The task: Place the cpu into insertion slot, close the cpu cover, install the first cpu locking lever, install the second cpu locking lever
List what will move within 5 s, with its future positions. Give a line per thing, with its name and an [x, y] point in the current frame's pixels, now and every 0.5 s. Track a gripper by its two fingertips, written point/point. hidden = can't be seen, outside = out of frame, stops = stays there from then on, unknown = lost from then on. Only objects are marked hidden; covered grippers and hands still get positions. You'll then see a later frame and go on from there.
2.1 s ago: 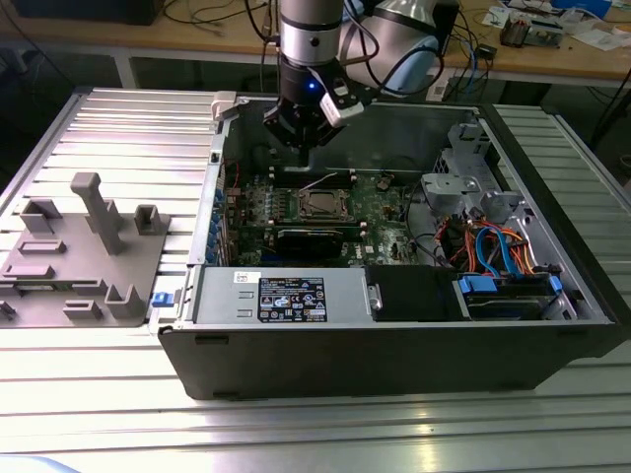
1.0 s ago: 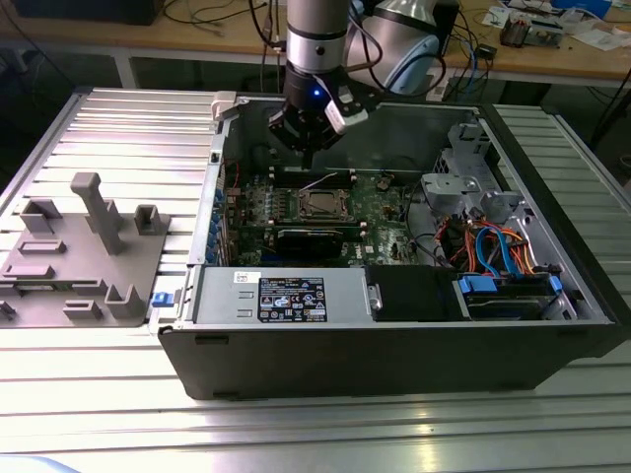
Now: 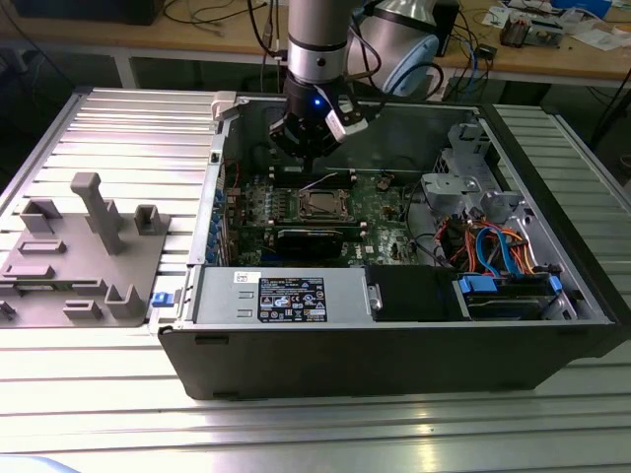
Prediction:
gripper: [306, 172]/[306, 172] [306, 174]/[306, 174] [307, 177]/[307, 177] [311, 183]/[311, 183] [315, 185]/[315, 185] [317, 186]/[317, 186] stops

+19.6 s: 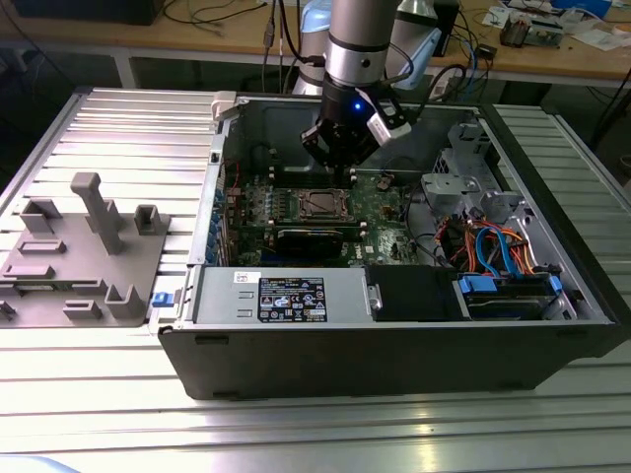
gripper: [335, 182]/[334, 182] [335, 184]/[335, 184] [335, 187]/[335, 187] [336, 191]/[336, 191] [337, 196]/[336, 196] [337, 202]/[337, 202] [338, 206]/[338, 206] [337, 206]/[336, 206] stops

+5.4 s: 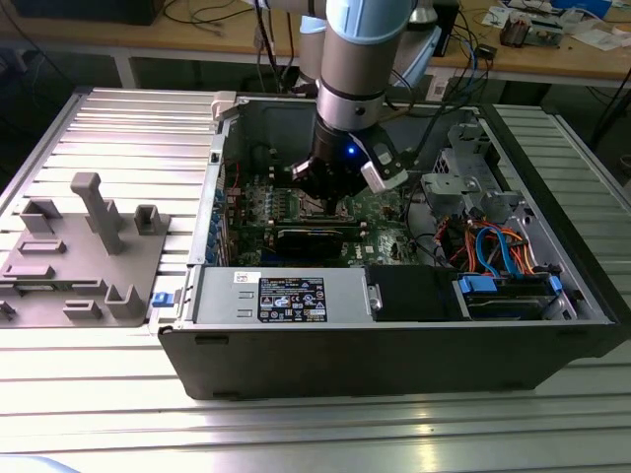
gripper: [328, 209]/[327, 209] [321, 208]/[320, 208] [313, 210]/[313, 210] [305, 211]/[305, 211] [299, 213]/[298, 213] stops

